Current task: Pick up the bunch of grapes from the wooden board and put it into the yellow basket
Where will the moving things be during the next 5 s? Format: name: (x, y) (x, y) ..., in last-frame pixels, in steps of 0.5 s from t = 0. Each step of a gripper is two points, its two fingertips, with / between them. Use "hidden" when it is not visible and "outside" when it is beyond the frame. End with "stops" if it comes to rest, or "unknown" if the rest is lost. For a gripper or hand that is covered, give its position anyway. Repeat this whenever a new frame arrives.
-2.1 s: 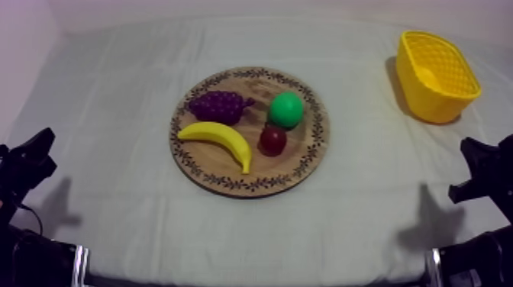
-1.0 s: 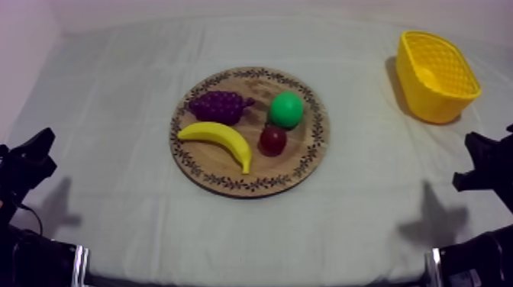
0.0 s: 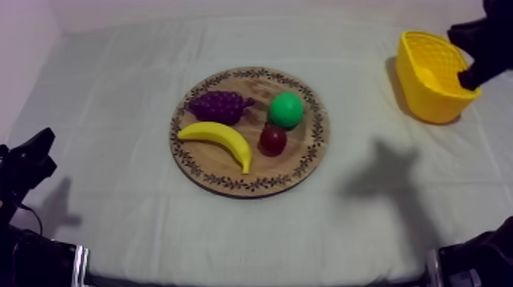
robot's right gripper: (459, 41)/(459, 41) (393, 1)/(394, 1) outside outside (267, 27)/(267, 27) (253, 42)/(264, 16) (243, 56)/(259, 16) (232, 75)/(246, 36) (230, 94)/(241, 58) (232, 112)/(241, 79) (229, 118)/(236, 89)

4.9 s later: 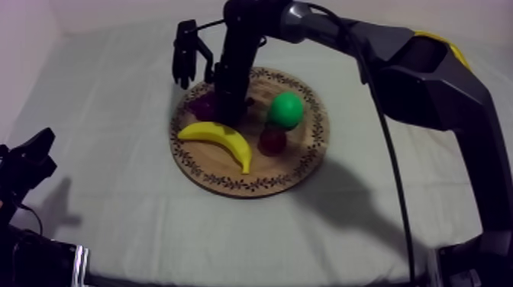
purple bunch of grapes: (219, 107) (225, 83) (259, 13) hidden hidden hidden (441, 33) (444, 55) (429, 70) (434, 82) (434, 82)
robot's right gripper: (230, 118)/(237, 88) (235, 97)/(243, 69) (266, 32)/(279, 5) (307, 0)/outside outside (412, 1)/outside (436, 42)/(468, 44) (435, 56)/(466, 56) (439, 37)/(477, 38) (466, 28)/(501, 29) (477, 53)/(506, 51)

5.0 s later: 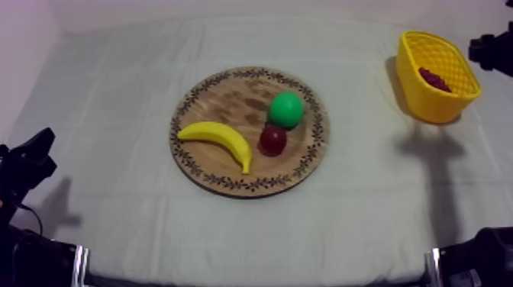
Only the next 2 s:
robot's right gripper: (477, 53)/(506, 51) (476, 95)/(499, 91) (473, 133)/(483, 131) (472, 143)/(473, 143) (468, 147)/(469, 147)

